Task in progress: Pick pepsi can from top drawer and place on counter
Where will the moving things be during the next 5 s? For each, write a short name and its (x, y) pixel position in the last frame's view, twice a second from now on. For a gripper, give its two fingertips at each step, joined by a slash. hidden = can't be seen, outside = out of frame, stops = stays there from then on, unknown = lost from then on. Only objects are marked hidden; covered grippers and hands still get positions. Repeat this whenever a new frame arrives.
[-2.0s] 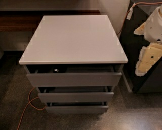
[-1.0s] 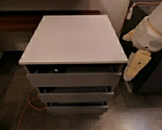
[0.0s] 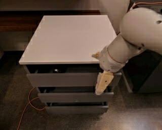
blue pepsi can: (58, 64) (58, 64) (58, 64) (58, 64) (58, 64) (58, 64) (58, 64) (58, 66) (58, 69) (58, 73) (57, 77)
gray drawer: (74, 67) (74, 67) (74, 67) (74, 67) (74, 67) (74, 67) (74, 67) (74, 68) (74, 70) (74, 73) (74, 76)
robot gripper: (92, 56)/(98, 94) (83, 62)/(90, 97) (79, 66)/(86, 100) (77, 68)/(84, 100) (77, 68)/(83, 98) (77, 69)/(81, 95) (77, 71)/(79, 90) (78, 76)/(79, 84) (78, 80)/(79, 84) (79, 83)/(79, 87) (78, 86)/(79, 89)

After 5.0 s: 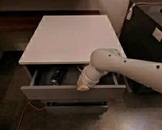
blue pepsi can: (57, 77) (57, 78) (57, 79) (57, 79) (57, 79) (57, 79) (57, 79) (57, 79) (57, 79) (57, 81) (56, 84)
gray drawer: (74, 76) (74, 77) (74, 77) (74, 77) (74, 77) (74, 77) (74, 77) (74, 77) (74, 78) (74, 79) (74, 82)
white bowl: (86, 65) (86, 66) (86, 66) (86, 66) (86, 66) (86, 66) (86, 66) (86, 66) (86, 67) (86, 68) (86, 71)
robot gripper: (78, 86)/(79, 89) (75, 89)/(76, 92) (75, 89)/(75, 92) (75, 87)/(76, 90) (75, 84)/(76, 87) (76, 81)/(76, 84) (77, 79)/(77, 82) (76, 80)/(76, 83) (75, 83)/(76, 85) (74, 88)/(74, 90) (72, 92)/(73, 94)

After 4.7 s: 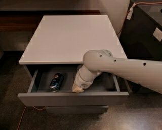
blue pepsi can: (56, 83) (56, 85) (56, 88) (55, 92) (55, 94) (54, 96) stops
gray drawer: (74, 81) (74, 83) (74, 86) (73, 89) (73, 92) (73, 93) stops
white bowl: (86, 70) (86, 72) (86, 75) (86, 78) (86, 80) (87, 82) stops
robot gripper: (73, 90)/(74, 92) (72, 93)/(73, 96) (71, 98)/(72, 100) (70, 102)/(70, 105) (68, 106)/(69, 109) (67, 108)/(68, 111) (68, 106)/(69, 108) (72, 93)/(73, 95) (70, 80)/(75, 94) (66, 69)/(77, 97) (65, 66)/(78, 97)

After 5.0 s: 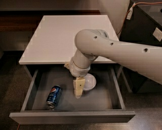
robot gripper: (65, 66)/(78, 97) (55, 68)/(73, 93) (47, 69)/(69, 91) (42, 72)/(65, 91) (38, 76)/(62, 94) (36, 80)/(61, 97) (35, 83)/(60, 100) (36, 86)/(61, 102) (40, 89)/(60, 102) (44, 94)/(58, 102) (47, 93)/(57, 100)

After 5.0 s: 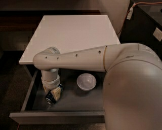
blue pepsi can: (54, 94) (54, 90) (53, 86) (53, 81) (57, 72) (60, 64) (61, 56) (61, 49) (61, 46) (61, 46) (60, 45)
robot gripper: (47, 93)/(57, 100) (46, 89)/(56, 97) (45, 85)/(55, 93) (44, 80)/(55, 89) (49, 69)/(58, 79) (52, 61)/(62, 71) (54, 52)/(63, 62) (55, 46)/(63, 55) (55, 43)/(62, 52) (55, 42)/(61, 51) (52, 38)/(63, 52)

